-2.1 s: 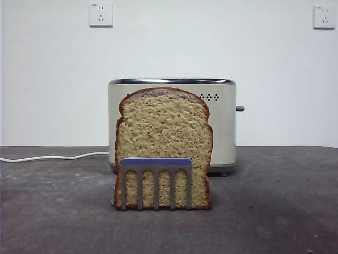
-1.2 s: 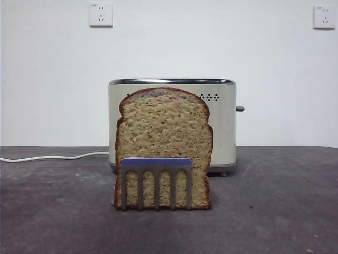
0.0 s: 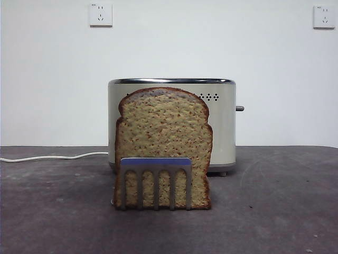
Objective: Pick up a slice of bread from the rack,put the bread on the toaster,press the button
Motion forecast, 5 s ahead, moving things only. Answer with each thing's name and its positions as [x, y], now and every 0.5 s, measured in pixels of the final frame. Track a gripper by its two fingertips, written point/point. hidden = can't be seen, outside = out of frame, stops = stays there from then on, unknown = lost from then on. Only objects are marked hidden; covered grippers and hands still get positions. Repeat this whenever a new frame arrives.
slice of bread: [164, 150] [164, 150] [163, 149] [164, 94] [164, 8] [168, 42] [168, 63] [171, 76] [169, 90] stops
left gripper: outside [161, 85]/[161, 70] [168, 109]/[167, 103] outside outside [168, 18]/[167, 20] [169, 41]/[168, 41] [174, 52]/[173, 53] [170, 54]/[170, 56] outside outside
right gripper: outside outside outside outside outside outside outside outside [266, 31]/[267, 33] [244, 65]/[245, 67] [237, 88]/[237, 90]

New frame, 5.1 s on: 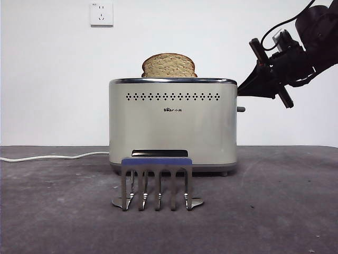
slice of bread: [170, 89] [169, 101] [168, 110] [168, 110] [168, 110] [167, 98] [166, 89] stops
grey toaster lever: [240, 110] [241, 119] [241, 129] [240, 132] [240, 132] [240, 118] [240, 109] stops
right gripper: [236, 93]/[236, 95] [237, 114]/[237, 115] [237, 124]/[238, 125] [237, 126]/[237, 128] [236, 126]/[237, 127] [250, 71]/[251, 73] outside outside outside outside outside

